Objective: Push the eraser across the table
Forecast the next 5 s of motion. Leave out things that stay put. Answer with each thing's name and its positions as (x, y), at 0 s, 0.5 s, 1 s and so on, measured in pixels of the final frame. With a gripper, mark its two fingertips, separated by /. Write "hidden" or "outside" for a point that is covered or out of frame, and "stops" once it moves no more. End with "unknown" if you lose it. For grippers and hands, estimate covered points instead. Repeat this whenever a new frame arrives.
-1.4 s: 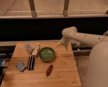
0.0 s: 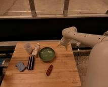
robot's right gripper: (57, 48)/(65, 50) (57, 48)/(65, 50) (60, 49)/(62, 49) (55, 49)/(55, 49) (46, 53)/(47, 53) (45, 54)/(45, 54) (41, 57)/(42, 57) (39, 58)/(40, 58) (37, 61)/(37, 61) (35, 62)/(36, 62) (35, 63)/(35, 63)

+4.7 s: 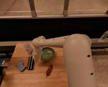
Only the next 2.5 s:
black eraser with white stripes: (31, 63) (31, 63) (31, 63) (29, 63) (26, 64) (22, 65)
blue sponge: (21, 67) (21, 67) (21, 67) (21, 67) (18, 68) (16, 69)
robot's right gripper: (35, 62)/(36, 62) (35, 63)/(35, 63) (35, 64)/(36, 64) (33, 64)/(34, 64) (29, 64)/(29, 64) (24, 65)/(25, 65)

